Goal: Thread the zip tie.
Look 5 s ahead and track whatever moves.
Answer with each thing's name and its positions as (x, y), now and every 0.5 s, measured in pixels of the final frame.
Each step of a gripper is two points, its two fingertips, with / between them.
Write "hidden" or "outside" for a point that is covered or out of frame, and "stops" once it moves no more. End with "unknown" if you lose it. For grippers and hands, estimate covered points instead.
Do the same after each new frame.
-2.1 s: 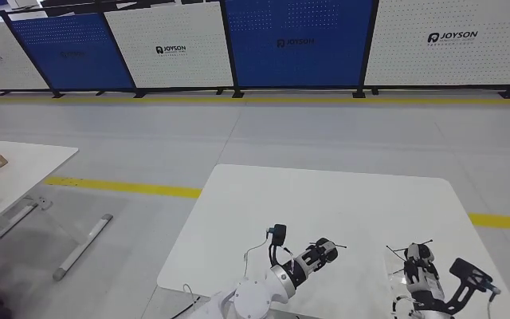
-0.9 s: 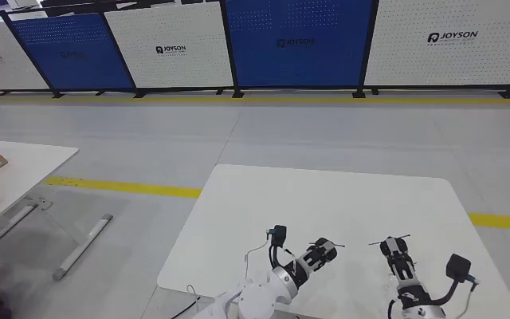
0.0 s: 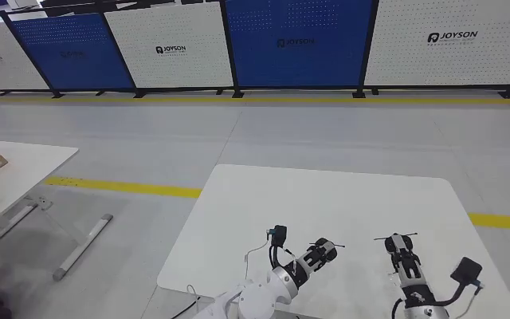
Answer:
black zip tie: (396, 236) (393, 237) (379, 238) (379, 238) (378, 240) (376, 243) (372, 247) (370, 249) (369, 246) (364, 248) (363, 248)
robot's right gripper: (394, 233)/(394, 233) (390, 234)/(390, 234) (377, 234)/(377, 234) (376, 235)/(376, 235) (375, 238)/(375, 238) (374, 239)/(374, 239) (374, 247)/(374, 247) (364, 244)/(364, 245) (367, 242)/(367, 242) (363, 244)/(363, 244) (359, 246)/(359, 246)

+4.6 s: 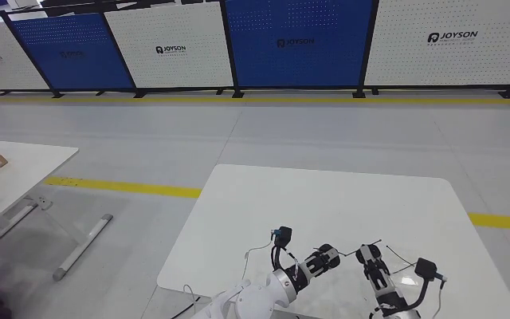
robot's left gripper: (338, 248)/(339, 248) (338, 248)/(339, 248) (340, 249)/(340, 248) (338, 250)/(339, 250) (337, 252)/(343, 248) (343, 251)/(343, 251) (348, 253)/(348, 253) stops

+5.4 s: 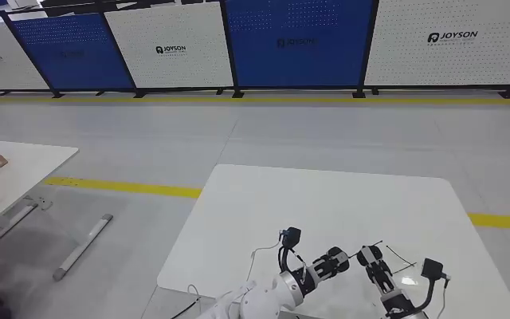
robot's left gripper: (348, 252)/(348, 252) (345, 254)/(352, 251) (349, 252)/(349, 252) (354, 253)/(354, 253) (354, 253)/(354, 253) (350, 251)/(350, 251) (348, 252)/(355, 250) (352, 253)/(353, 253) (355, 254)/(356, 254) (345, 255)/(360, 251) (351, 251)/(352, 251)

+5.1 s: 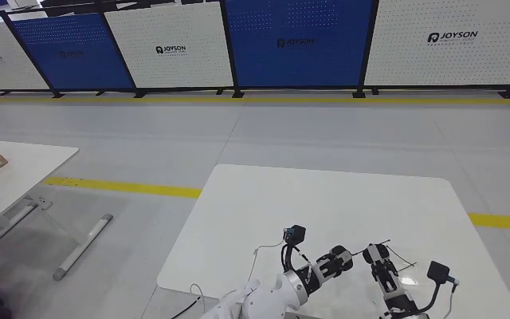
black zip tie: (340, 257) (341, 257) (341, 257) (341, 257) (340, 257) (340, 256) (341, 252) (338, 247) (336, 245) (339, 248) (343, 250)
black zip tie: (371, 248) (370, 248) (369, 249) (369, 249) (370, 248) (370, 248) (372, 242) (367, 235) (365, 230) (370, 234) (375, 239)
robot's left gripper: (352, 251)/(352, 251) (354, 251)/(354, 251) (356, 252)/(356, 252) (353, 252)/(354, 252) (347, 251)/(355, 249) (353, 250)/(353, 250) (349, 241)/(349, 241) (346, 238)/(346, 238) (344, 234)/(344, 234) (349, 237)/(349, 237) (353, 241)/(353, 241)
robot's right gripper: (369, 243)/(369, 244) (363, 245)/(363, 245) (363, 245)/(363, 245) (368, 245)/(368, 245) (368, 244)/(368, 244) (368, 244)/(368, 244) (372, 244)/(378, 251) (376, 245)/(389, 253) (359, 252)/(393, 252) (347, 256)/(380, 253) (350, 252)/(371, 249)

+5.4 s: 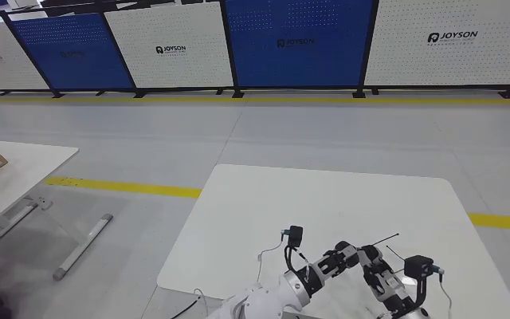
black zip tie: (379, 242) (375, 242) (379, 242) (376, 242) (373, 244) (379, 244) (381, 246) (376, 246) (374, 247) (371, 249) (369, 250)
robot's right gripper: (356, 248)/(361, 247) (352, 250)/(366, 246) (353, 250)/(366, 247) (356, 249)/(363, 247) (358, 249)/(359, 249) (355, 251)/(356, 250) (354, 252)/(361, 249) (356, 250)/(361, 249) (357, 250)/(360, 249) (356, 250)/(357, 250) (352, 253)/(352, 253)

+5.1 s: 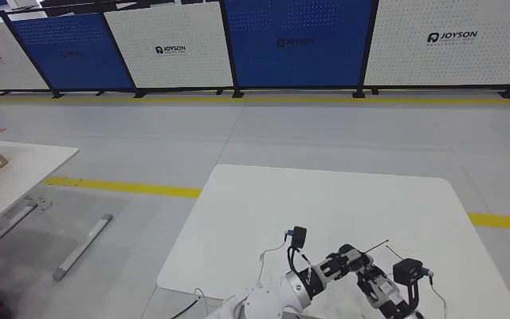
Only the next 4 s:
black zip tie: (350, 258) (352, 258) (353, 259) (347, 255) (329, 244) (312, 233) (299, 225) (289, 219) (279, 213)
black zip tie: (369, 250) (362, 255) (357, 260) (349, 257) (333, 245) (318, 233) (306, 225) (297, 219) (287, 214)
robot's left gripper: (361, 249)/(361, 249) (363, 249)/(363, 248) (365, 250)/(366, 250) (366, 250)/(366, 250) (359, 245)/(360, 245) (326, 224)/(326, 224) (301, 219)/(301, 219) (277, 203)/(277, 203) (277, 204)/(277, 203)
robot's right gripper: (351, 254)/(351, 254) (349, 256)/(349, 256) (347, 257)/(347, 257) (346, 257)/(346, 256) (347, 254)/(357, 251) (387, 251)/(413, 250) (434, 245)/(448, 252) (489, 223)/(486, 246) (486, 222)/(484, 247)

